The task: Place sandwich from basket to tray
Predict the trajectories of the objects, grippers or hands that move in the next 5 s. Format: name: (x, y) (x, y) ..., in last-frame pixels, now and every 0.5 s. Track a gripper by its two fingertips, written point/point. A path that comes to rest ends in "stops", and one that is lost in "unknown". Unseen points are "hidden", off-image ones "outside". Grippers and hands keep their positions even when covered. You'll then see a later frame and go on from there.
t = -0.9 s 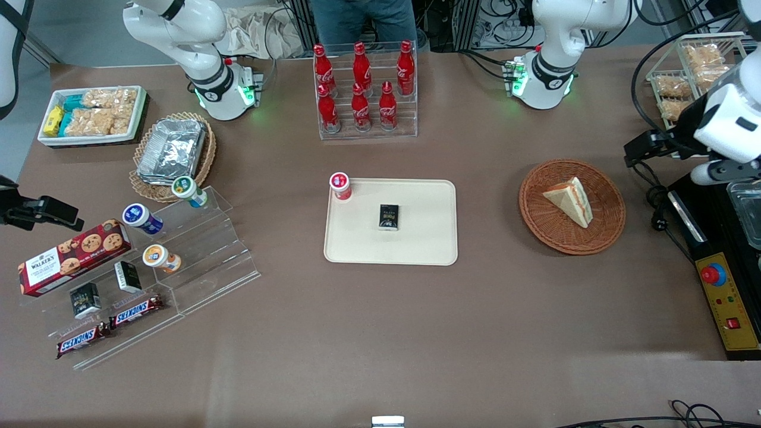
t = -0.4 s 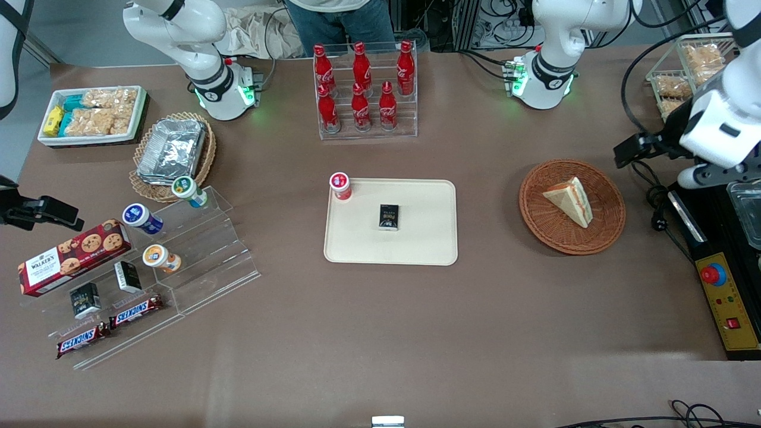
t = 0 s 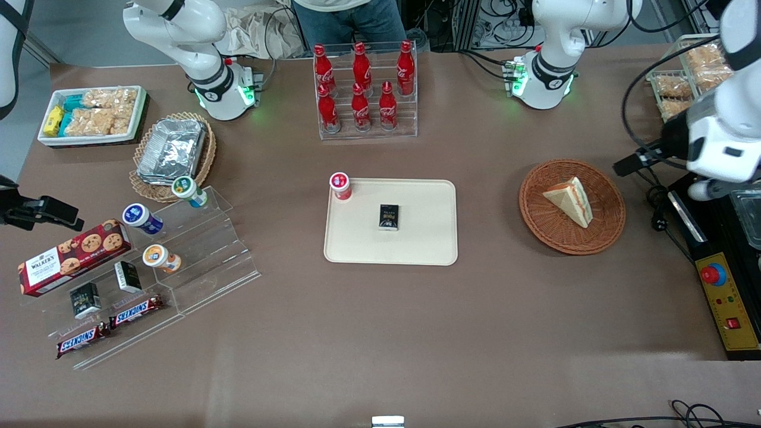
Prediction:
wrapped triangular sandwich: (571, 200) (571, 200) (571, 200) (571, 200) (571, 200) (579, 194) (588, 188) (597, 182) (539, 174) (491, 184) (464, 204)
gripper: (619, 171)/(659, 151) (624, 144)/(654, 120) (604, 151)/(631, 125) (579, 184)/(600, 159) (566, 197)/(583, 173) (559, 205)/(576, 181) (561, 204)/(570, 192) (588, 174)/(598, 168) (536, 151)/(544, 151) (485, 162)/(492, 163) (461, 186)/(468, 186)

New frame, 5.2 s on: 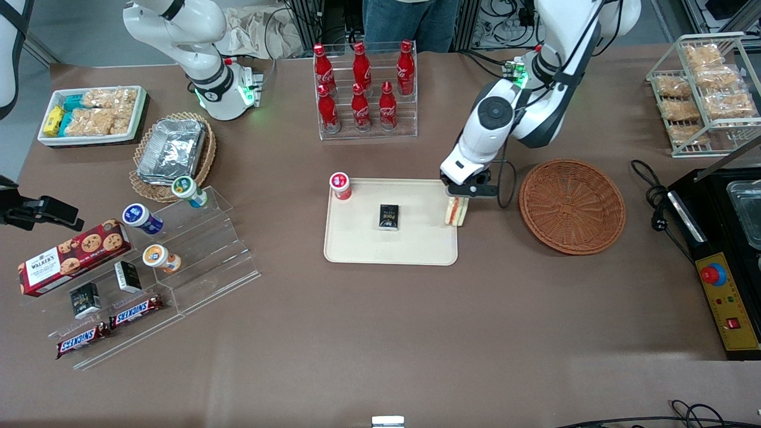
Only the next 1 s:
wrapped triangular sandwich: (457, 209) (446, 214) (442, 217)
gripper: (453, 189)/(460, 189) (442, 194)/(449, 194) (433, 197)/(458, 197)

